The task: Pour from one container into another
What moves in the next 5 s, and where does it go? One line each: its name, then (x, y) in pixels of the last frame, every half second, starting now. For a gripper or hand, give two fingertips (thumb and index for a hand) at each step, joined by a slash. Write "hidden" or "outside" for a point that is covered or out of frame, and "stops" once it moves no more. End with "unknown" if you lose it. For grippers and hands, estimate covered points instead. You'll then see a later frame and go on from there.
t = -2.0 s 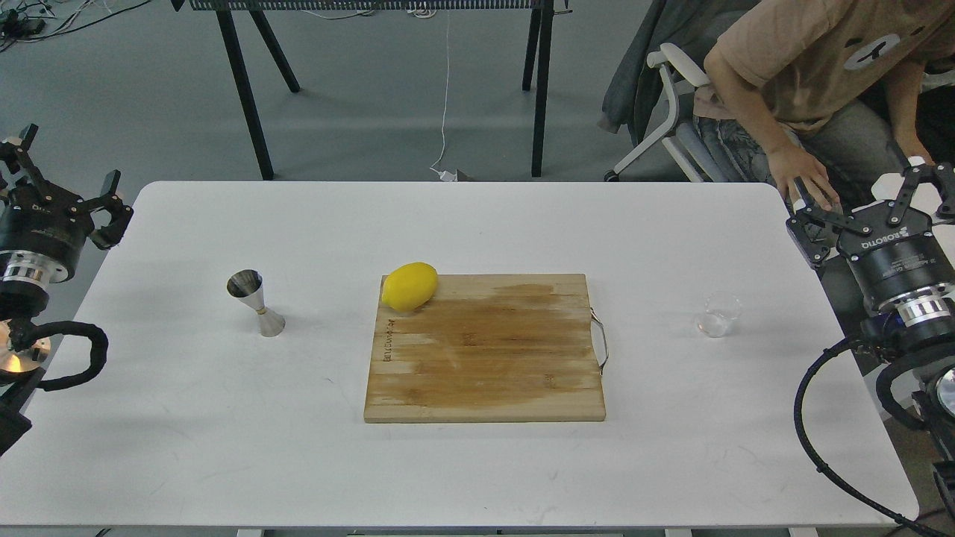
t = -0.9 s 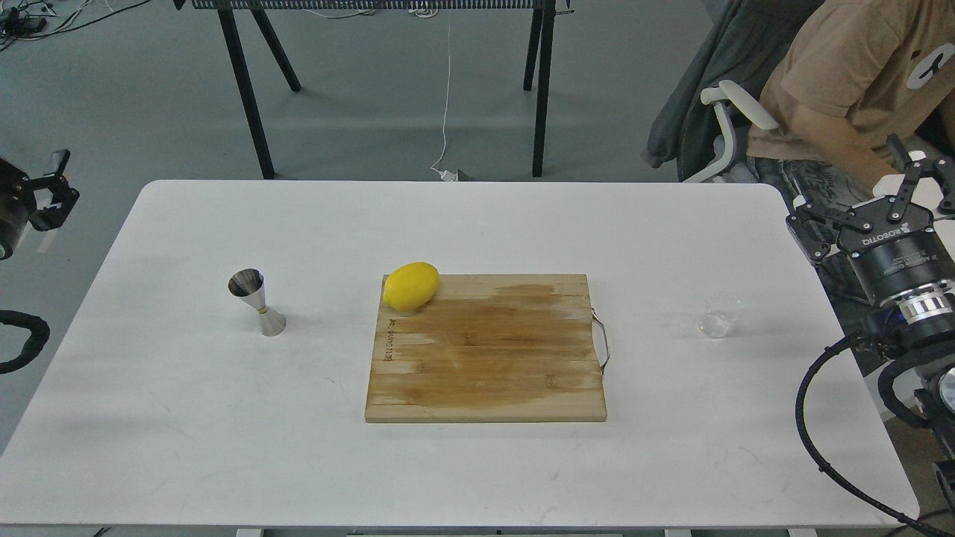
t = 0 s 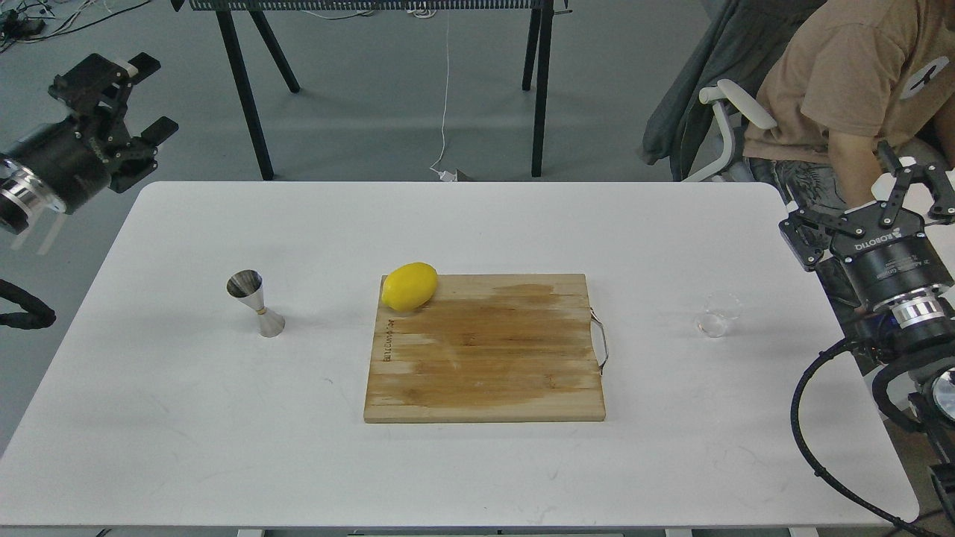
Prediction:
human hand on the left: (883, 218)/(871, 230) (890, 227)/(881, 240) (901, 236)/(895, 250) (906, 240)/(901, 255) (906, 242)/(901, 257) (906, 241)/(902, 256) (915, 235)/(913, 250) (915, 238)/(912, 253) (908, 249)/(904, 264) stops
robot's left gripper: (152, 62)/(169, 119) (161, 73)/(144, 107) (219, 195)/(167, 181) (210, 300)/(156, 283) (238, 340)/(188, 328) (261, 328)/(212, 317) (283, 321)/(235, 310) (288, 309)/(240, 300) (301, 301)/(257, 294) (295, 298)/(262, 294) (278, 297)/(275, 296)
robot's right gripper: (884, 142)/(797, 176) (881, 155)/(796, 188) (879, 170)/(796, 202) (878, 175)/(795, 206) (880, 174)/(796, 205) (882, 174)/(799, 205) (884, 172)/(800, 204) (885, 177)/(801, 208) stops

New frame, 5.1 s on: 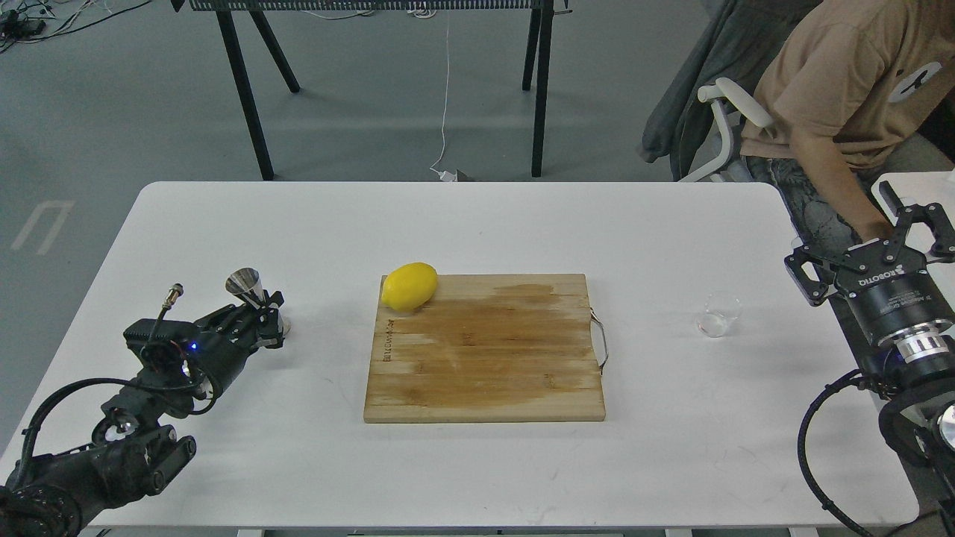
steel jigger: (258, 301) (291, 203) (419, 170) (517, 269) (509, 302) (496, 310) (492, 323) (485, 324) (489, 333) stops
robot's left gripper: (277, 297)/(275, 296) (316, 198)/(311, 197) (449, 168)/(444, 165) (547, 270)/(541, 266) (536, 304)/(530, 300) (522, 308)/(515, 302) (512, 326)/(505, 320) (514, 331)/(497, 317) (519, 340)/(486, 313) (521, 355)/(483, 325) (528, 364)/(491, 332)

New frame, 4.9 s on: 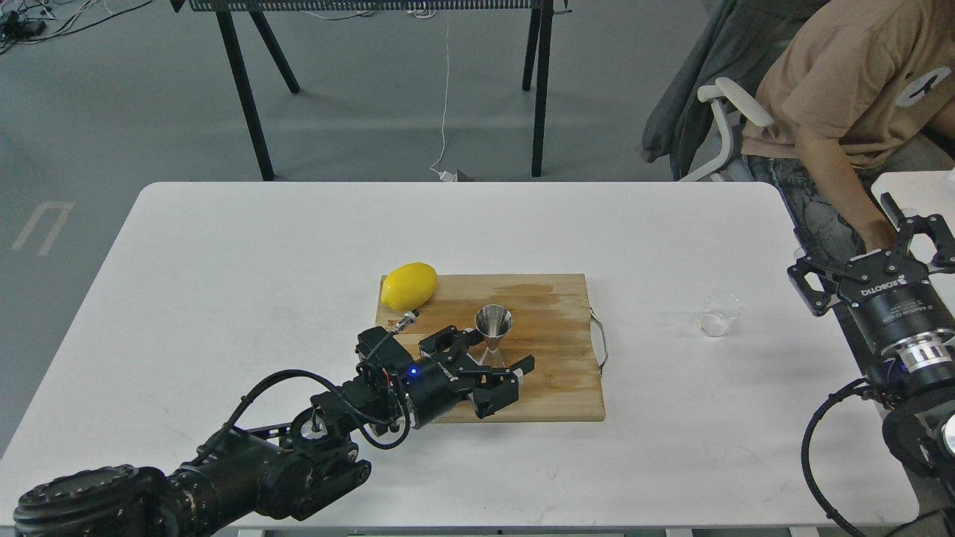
human hand on the left: (906, 255)/(901, 270) (906, 255)/(901, 270) (906, 256)/(901, 271) (906, 257)/(901, 272) (912, 254)/(909, 269) (907, 255)/(901, 270) (887, 258)/(879, 276) outside outside outside (921, 260)/(913, 276)
robot's left gripper: (532, 363)/(494, 332) (511, 360)/(473, 329) (464, 360)/(428, 333) (329, 221)/(295, 229) (260, 184)/(264, 230) (199, 159)/(223, 210) (206, 164)/(228, 214) (204, 167)/(227, 217) (209, 172)/(230, 222) stops
robot's right gripper: (886, 195)/(804, 225) (885, 195)/(802, 225) (885, 199)/(803, 229) (887, 196)/(804, 226) (879, 187)/(795, 217) (854, 236)/(779, 250) (820, 295)/(753, 310) (798, 310)/(736, 326) (789, 317)/(729, 332) (775, 305)/(717, 320) (757, 307)/(701, 322)

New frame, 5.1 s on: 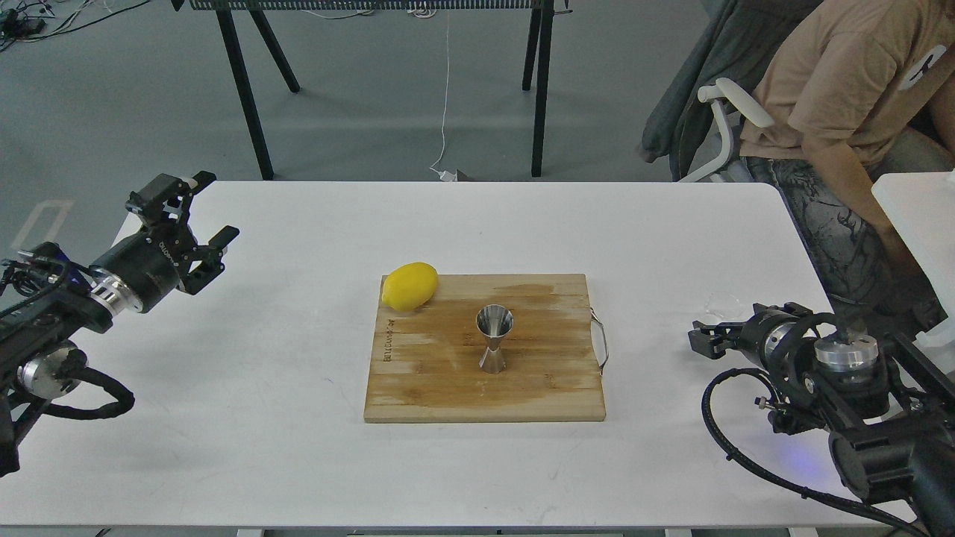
small clear glass cup: (719, 318) (717, 318) (713, 318) (709, 316) (709, 313) (704, 300) (693, 269) (641, 247) (579, 233) (539, 251) (509, 271)
robot's right gripper: (756, 307)/(700, 322) (750, 295)/(696, 309) (734, 299)/(694, 311) (727, 296)/(696, 305) (723, 295)/(698, 303) (717, 280)/(693, 288) (705, 254)/(681, 264) (633, 212)/(612, 231) (576, 206)/(560, 231) (517, 219)/(509, 246) (489, 249)/(488, 275)

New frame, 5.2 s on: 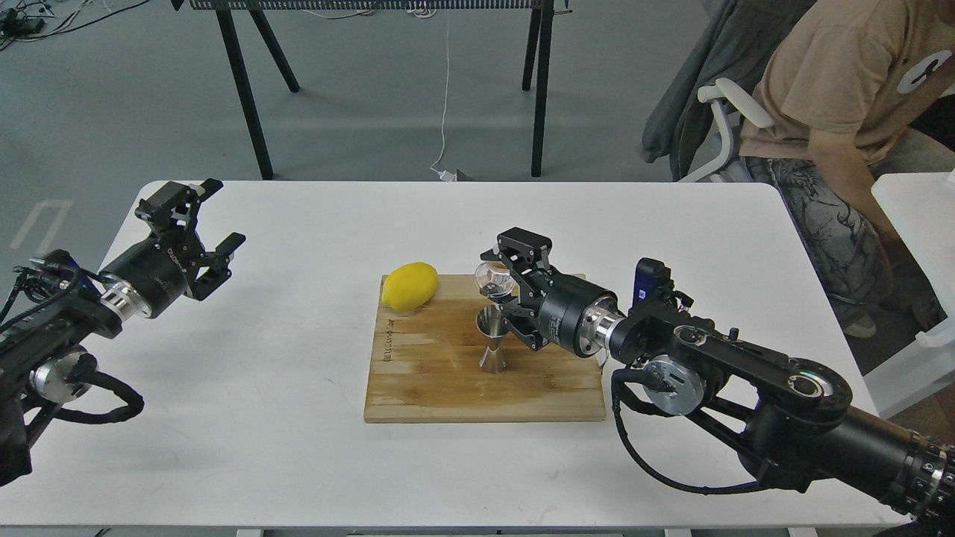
robot's right gripper: (480, 254)/(481, 279) (468, 257)/(472, 282) (464, 264)/(471, 287) (477, 264)/(484, 286) (474, 273)/(483, 294) (473, 275)/(483, 294) (470, 276)/(481, 294) (478, 266)/(490, 283) (472, 275)/(485, 290) (469, 279)/(483, 293) (476, 280)/(492, 293)

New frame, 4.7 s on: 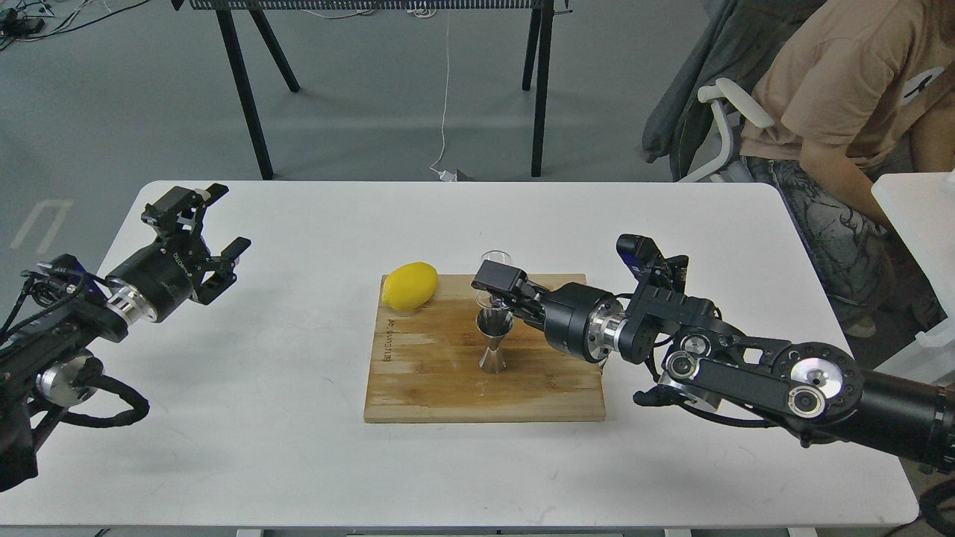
small clear glass cup: (495, 280) (498, 278) (498, 274) (497, 274) (495, 280) (494, 279) (574, 265) (684, 270) (771, 283) (753, 325) (743, 331)
robot's right gripper: (471, 280)/(486, 293) (476, 277)/(492, 289) (474, 273)/(490, 284) (474, 277)/(491, 287) (473, 286)/(491, 295) (472, 284)/(489, 292) (492, 213)/(499, 234) (662, 171)/(638, 193) (788, 269)/(760, 271) (770, 308)/(743, 309) (759, 315)/(731, 316)

